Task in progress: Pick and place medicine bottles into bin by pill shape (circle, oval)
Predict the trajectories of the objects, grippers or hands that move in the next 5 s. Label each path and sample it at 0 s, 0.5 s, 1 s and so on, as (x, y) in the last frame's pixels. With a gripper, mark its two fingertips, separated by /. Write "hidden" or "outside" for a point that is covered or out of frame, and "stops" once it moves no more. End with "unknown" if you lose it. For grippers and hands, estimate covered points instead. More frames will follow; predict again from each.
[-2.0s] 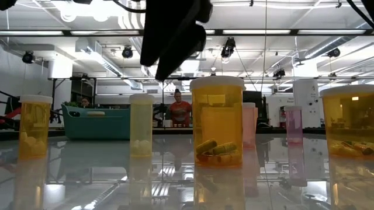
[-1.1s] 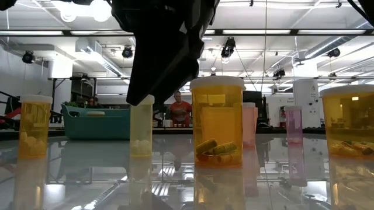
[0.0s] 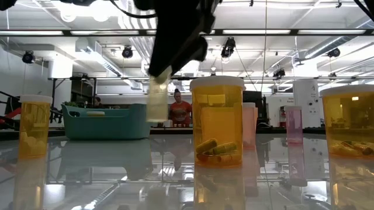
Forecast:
slim pale yellow pill bottle: (158, 94) (191, 51) (210, 73) hidden hidden hidden hidden hidden hidden hidden hidden
robot's right gripper: (152, 75)/(156, 80) (188, 42)/(190, 45) (206, 66)/(208, 67) (221, 96)/(223, 96) (218, 104)/(220, 104) (220, 112)/(222, 111) (221, 116)/(223, 116) (220, 116)/(222, 115) (219, 107)/(221, 106) (213, 75)/(216, 75) (219, 39)/(218, 43)

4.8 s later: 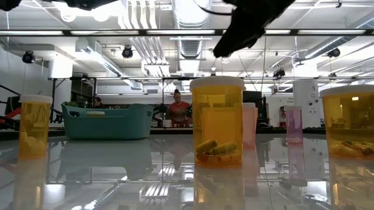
slim amber pill bottle: (34, 127) (34, 127) (34, 127) (34, 127) (34, 127) (34, 127) (35, 126) (36, 126) (84, 92) (140, 57) (170, 50)
robot's left gripper: outside outside outside outside (94, 57)/(77, 40) (59, 93)/(26, 85) (60, 106)/(28, 103) (51, 105)/(39, 104) (95, 67)/(85, 62) (145, 44)/(140, 43) (171, 35)/(167, 35)
robot's right gripper: (213, 53)/(214, 56) (232, 23)/(230, 27) (252, 6)/(247, 12) outside/(255, 1) outside/(256, 2) outside/(256, 2) outside/(255, 3) outside/(255, 3) (258, 5)/(253, 10) (242, 18)/(239, 23) (215, 36)/(213, 41)

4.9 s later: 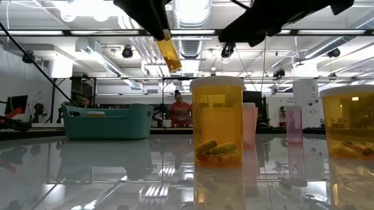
slim amber pill bottle: (168, 51) (175, 46) (181, 41) (184, 38) (188, 39) (193, 30) (197, 9) (195, 1) (195, 1) (195, 1) (192, 11)
robot's left gripper: (167, 38)/(162, 38) (178, 29)/(174, 28) (179, 28)/(176, 28) (181, 26)/(178, 26) (182, 22)/(176, 22) (168, 3)/outside (180, 2)/outside (191, 9)/outside (195, 0)/outside outside (192, 14)/(193, 12)
robot's right gripper: (220, 33)/(218, 38) (201, 42)/(200, 46) (187, 50)/(186, 55) (186, 51)/(185, 54) (186, 51)/(185, 53) (200, 47)/(199, 50) (192, 19)/(192, 23) (190, 10)/(190, 15) (190, 8)/(190, 14) (190, 9)/(190, 14) (196, 8)/(195, 20)

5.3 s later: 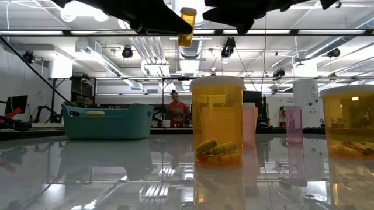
slim amber pill bottle: (186, 27) (187, 28) (187, 27) (188, 25) (188, 26) (188, 28) (189, 31) (195, 44) (205, 73) hidden hidden
robot's left gripper: (187, 30)/(188, 29) (187, 32)/(188, 31) (188, 30)/(189, 29) (189, 28)/(190, 27) (189, 28)/(190, 27) (188, 29)/(189, 28) (187, 30)/(190, 28) (174, 26)/(176, 23) (165, 20)/(166, 15) stops
robot's right gripper: (204, 3)/(202, 15) (189, 4)/(190, 13) (187, 8)/(189, 17) (186, 7)/(189, 16) (182, 10)/(184, 18) (183, 13)/(185, 17) (184, 16)/(186, 20) (190, 29)/(192, 33) (201, 69)/(205, 71) (210, 100)/(214, 101) (209, 114)/(213, 115)

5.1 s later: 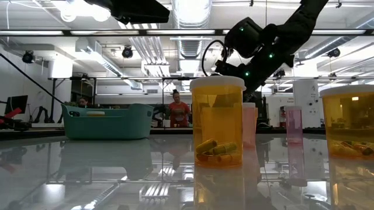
robot's left gripper: (166, 19)/(167, 14) (166, 19)/(167, 14) (165, 20)/(167, 13) (166, 18)/(168, 9) (175, 10)/outside outside (198, 7)/outside (209, 50)/(215, 24) (214, 58)/(221, 29) (211, 86)/(218, 74) (215, 90)/(225, 79)
robot's right gripper: (208, 114)/(213, 115) (206, 106)/(214, 108) (211, 59)/(216, 64) (230, 30)/(228, 41) (245, 10)/(237, 20) outside (256, 3)/(252, 8) stops

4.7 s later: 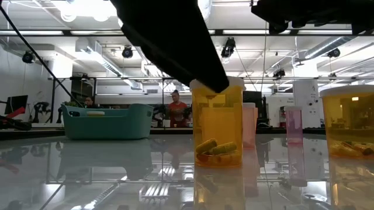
wide amber capsule bottle: (217, 121) (218, 122) (207, 104) (181, 59) (154, 56) (130, 85) (122, 105) (118, 117) (118, 120) (117, 122) (117, 123)
robot's left gripper: (212, 88)/(220, 77) (215, 90)/(223, 80) (215, 88)/(220, 82) (184, 40)/(186, 33) (153, 41)/(158, 39) (123, 76)/(133, 75) (114, 96)/(125, 97) (112, 107)/(124, 109) (110, 111)/(123, 113) (109, 110)/(124, 113) (111, 102)/(127, 105)

